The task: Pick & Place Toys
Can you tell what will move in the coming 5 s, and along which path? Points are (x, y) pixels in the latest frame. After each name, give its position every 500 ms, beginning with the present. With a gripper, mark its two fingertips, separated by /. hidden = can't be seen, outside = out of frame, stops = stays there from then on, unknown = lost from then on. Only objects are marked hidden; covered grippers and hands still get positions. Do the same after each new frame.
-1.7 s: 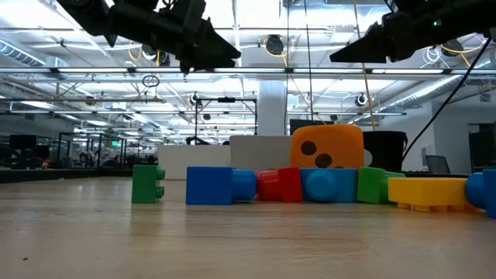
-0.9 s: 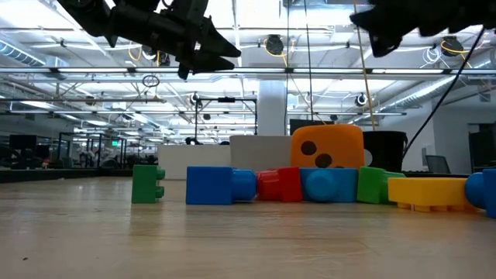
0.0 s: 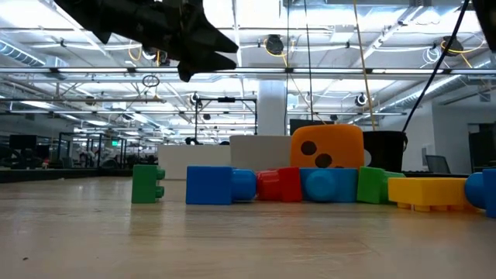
orange toy block: hidden hidden (484, 84) (424, 41) (354, 46) (285, 51) (272, 60) (235, 90) (191, 129) (175, 139) hidden
robot's left gripper: (237, 65)/(239, 49) (237, 63)/(238, 47) (238, 59)/(240, 42) (245, 37)/(248, 16) (255, 51)/(263, 28) (276, 59)/(293, 36) (285, 56)/(290, 48) (240, 85)/(247, 81) (190, 140)/(198, 138) (173, 146)/(195, 143) (209, 111)/(222, 104)
robot's right gripper: outside outside outside (353, 37)/(349, 31) (303, 61)/(303, 53) (291, 59)/(292, 52) (282, 61)/(285, 53) (286, 65)/(291, 58) (303, 54)/(308, 51) (305, 60)/(308, 58) (321, 61)/(320, 60)

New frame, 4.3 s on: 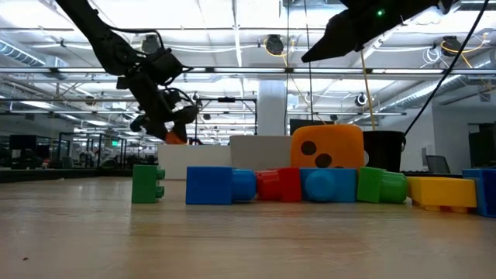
blue toy block: (487, 192) (487, 192) (487, 192) (488, 192) (491, 193) (474, 196) (467, 196) (446, 144) hidden hidden (350, 43)
yellow toy brick: (440, 194) (440, 194) (440, 194) (440, 194) (440, 194) (432, 193) (419, 192) stops
robot's left gripper: (176, 144)/(189, 142) (190, 131)/(207, 125) (229, 89)/(239, 79) (232, 83)/(242, 66) (231, 80)/(241, 65) (229, 80)/(241, 66) (229, 80)/(241, 65) (230, 79)/(241, 64) (233, 80)/(247, 60) (277, 69)/(284, 45) (309, 63)/(323, 35)
robot's right gripper: (305, 58)/(309, 56) (311, 61)/(313, 59) (366, 46)/(352, 54) (457, 134)/(424, 140) outside/(466, 168) outside/(470, 201) outside/(448, 193) (474, 182)/(447, 183) outside (343, 40)/(338, 47) (348, 44)/(342, 51)

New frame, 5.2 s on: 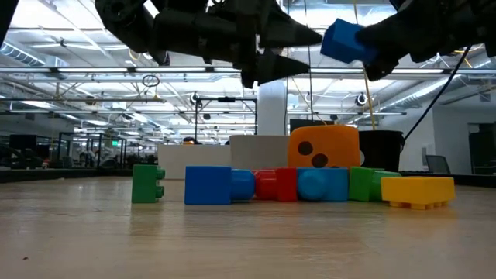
blue toy block: (350, 43) (345, 51) (333, 33) (318, 32) (290, 27) (222, 97) hidden hidden hidden hidden hidden
yellow toy brick: (418, 192) (418, 192) (418, 192) (418, 192) (418, 192) (418, 192) (418, 192) (421, 193) (428, 193) (429, 186) (427, 174)
large orange die: (323, 158) (323, 158) (323, 158) (323, 158) (323, 158) (323, 158) (323, 158) (320, 158) (314, 158) stops
robot's left gripper: (311, 63)/(322, 33) (317, 41)/(323, 7) (314, 46)/(323, 16) (315, 44)/(322, 22) (290, 31)/(296, 24) (224, 98)/(231, 95) (199, 131)/(216, 126) (217, 137)/(239, 122) (226, 133)/(247, 116) stops
robot's right gripper: (352, 48)/(345, 55) (345, 54)/(340, 61) (336, 42)/(330, 48) (331, 35)/(325, 41) (341, 43)/(331, 59) (359, 30)/(343, 51) (359, 31)/(342, 51) (413, 64)/(376, 82) (439, 185)/(395, 180) (468, 202)/(423, 198) (459, 194)/(430, 192)

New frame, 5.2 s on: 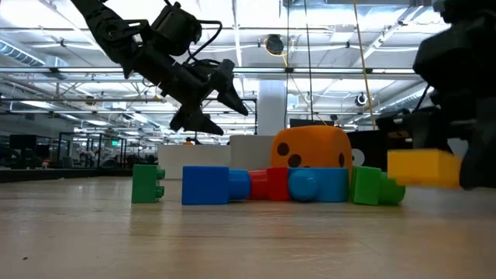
yellow toy brick: (426, 169) (346, 67) (315, 57) (313, 58) (311, 59) (299, 66) (243, 85) (221, 136) (225, 144) stops
robot's left gripper: (226, 132)/(249, 113) (255, 98)/(271, 61) (271, 62)/(287, 18) (294, 68)/(314, 27) (306, 76)/(327, 37) (309, 69)/(314, 60) (244, 86)/(250, 84) (214, 136)/(226, 134) (236, 116)/(256, 105) outside outside
robot's right gripper: (455, 179)/(425, 178) (363, 86)/(353, 85) (326, 72)/(325, 66) (319, 72)/(320, 67) (320, 72)/(321, 67) (322, 71)/(322, 65) (327, 62)/(327, 59) (329, 59)/(329, 56) (329, 59)/(329, 57) (339, 36)/(337, 39) (342, 22)/(338, 27)

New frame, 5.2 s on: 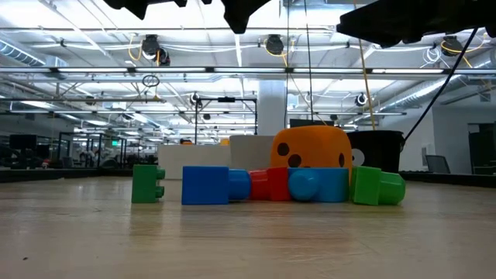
robot's left gripper: outside outside outside outside outside outside (282, 47)/(284, 5) (282, 47)/(284, 5) (281, 49)/(283, 8) (281, 50)/(283, 9) (280, 53)/(284, 14)
robot's right gripper: (342, 24)/(338, 29) (342, 23)/(338, 30) (344, 34)/(337, 42) (345, 38)/(338, 45) (345, 38)/(338, 45) (344, 38)/(337, 47) (390, 103)/(361, 113) (389, 188)/(357, 180) (392, 193)/(357, 191) outside outside

